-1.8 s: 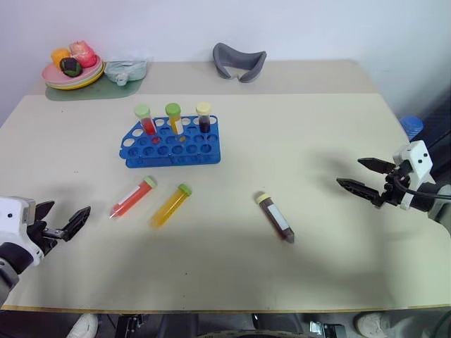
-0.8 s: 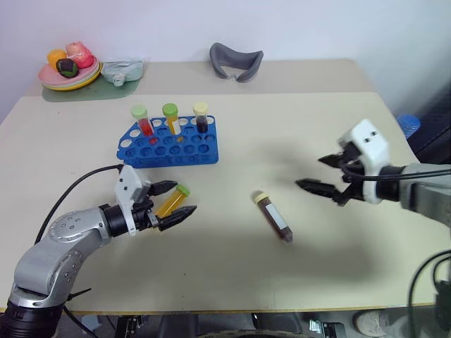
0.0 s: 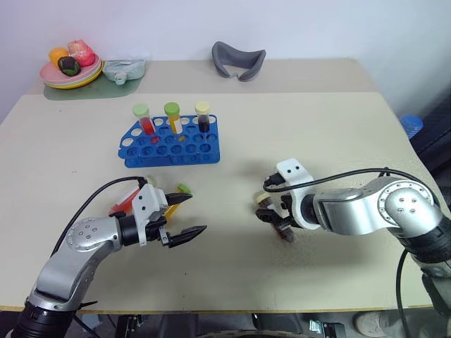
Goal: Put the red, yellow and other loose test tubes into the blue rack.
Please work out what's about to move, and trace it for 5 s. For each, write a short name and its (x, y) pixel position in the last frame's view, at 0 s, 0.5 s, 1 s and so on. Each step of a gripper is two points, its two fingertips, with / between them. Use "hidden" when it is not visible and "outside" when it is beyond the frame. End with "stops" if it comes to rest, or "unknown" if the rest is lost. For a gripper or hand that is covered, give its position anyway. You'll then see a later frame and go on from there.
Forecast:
dark brown test tube with cream cap: (276, 218) (280, 216) (284, 214) (263, 181) (213, 123) (203, 125) (192, 126) (189, 126) (191, 126) (194, 127) (196, 128)
yellow test tube with green cap: (171, 206) (171, 206) (171, 206) (171, 205) (170, 205) (167, 206) (163, 206) stops
red test tube with pale green cap: (133, 198) (133, 198) (133, 198) (132, 198) (131, 197) (128, 198) (125, 198) stops
blue test tube rack: (171, 142) (171, 142) (171, 142) (171, 142) (170, 141) (166, 142) stops
left gripper: (192, 196)/(207, 226) (193, 200)/(207, 231) (193, 201)/(207, 233) (176, 189)/(193, 216) (139, 169)/(166, 187) (131, 168)/(159, 183) (123, 166)/(152, 180) (121, 167)/(151, 181) stops
right gripper: (280, 196)/(256, 213) (281, 197)/(263, 208) (281, 198)/(268, 206) (259, 165)/(245, 174) (212, 107)/(196, 116) (204, 107)/(187, 116) (196, 108)/(179, 116) (192, 108)/(175, 115) (195, 108)/(176, 115) (199, 110)/(180, 116) (202, 111)/(184, 117)

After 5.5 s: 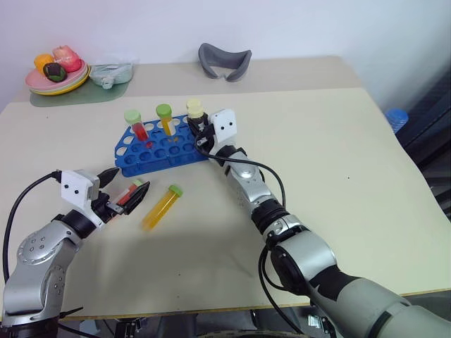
dark brown test tube with cream cap: (199, 129) (202, 133) (206, 139) (206, 139) (208, 138) (211, 138) (211, 138) (212, 138) (213, 138) (211, 138) (215, 138)
yellow test tube with green cap: (161, 207) (164, 206) (168, 206) (168, 206) (169, 205) (171, 205) (171, 204) (171, 202) (171, 201) (170, 201) (157, 143)
red test tube with pale green cap: (123, 199) (126, 199) (130, 198) (129, 198) (131, 198) (133, 197) (134, 197) (135, 197) (135, 197) (133, 197) (137, 195)
blue test tube rack: (166, 145) (168, 144) (172, 144) (172, 144) (174, 143) (176, 143) (177, 143) (178, 143) (178, 143) (176, 143) (180, 142)
left gripper: (119, 168)/(150, 182) (116, 167)/(148, 181) (113, 165)/(144, 180) (134, 172)/(163, 189) (152, 181)/(179, 198) (170, 190)/(195, 208) (168, 192)/(190, 207) (166, 194)/(183, 206) (166, 195)/(179, 205) (166, 195)/(178, 204) (149, 132)/(168, 139)
right gripper: (205, 113)/(187, 118) (223, 127)/(208, 141) (247, 144)/(234, 170) (256, 173)/(249, 203) (262, 181)/(256, 212) (268, 189)/(264, 221) (269, 190)/(264, 222) (269, 190)/(264, 223) (269, 191)/(264, 223) (268, 190)/(262, 223) (266, 187)/(260, 219)

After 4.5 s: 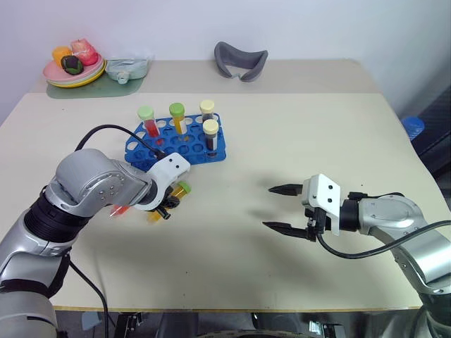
yellow test tube with green cap: (170, 201) (157, 143) (168, 120) (185, 124) (188, 127) (185, 132) (185, 139) (183, 143) stops
left gripper: (166, 195)/(178, 204) (149, 132)/(168, 139) (159, 110)/(178, 114) (176, 116)/(193, 118) (179, 120)/(196, 122) (175, 122)/(196, 126) (173, 122)/(202, 130) (162, 124)/(194, 139) (147, 147)/(176, 165) (132, 171)/(159, 192) (123, 186)/(147, 207)
right gripper: (268, 190)/(262, 223) (266, 187)/(260, 219) (264, 184)/(257, 215) (263, 177)/(252, 206) (262, 172)/(248, 200) (261, 172)/(246, 199) (258, 173)/(243, 200) (255, 175)/(241, 202) (254, 181)/(244, 211) (254, 188)/(246, 219) (253, 192)/(246, 223)

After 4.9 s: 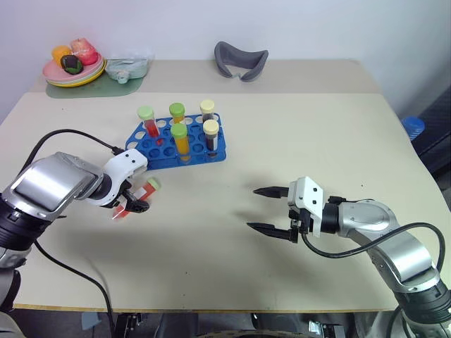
red test tube with pale green cap: (137, 198) (127, 203) (117, 208) (108, 212) (106, 205) (116, 134) (134, 126) (148, 135) (149, 141) (148, 145) (148, 145)
left gripper: (124, 185)/(149, 207) (121, 189)/(141, 206) (117, 193)/(133, 204) (107, 196)/(124, 208) (105, 189)/(122, 199) (104, 122)/(126, 125) (120, 116)/(141, 118) (134, 127)/(154, 128) (132, 129)/(158, 134) (109, 142)/(143, 151) (66, 173)/(101, 182)
right gripper: (253, 192)/(247, 223) (251, 192)/(245, 224) (249, 193)/(242, 225) (247, 191)/(240, 223) (248, 190)/(240, 222) (244, 177)/(235, 209) (244, 176)/(234, 206) (245, 177)/(235, 207) (245, 177)/(235, 206) (263, 173)/(252, 201) (311, 164)/(296, 187)

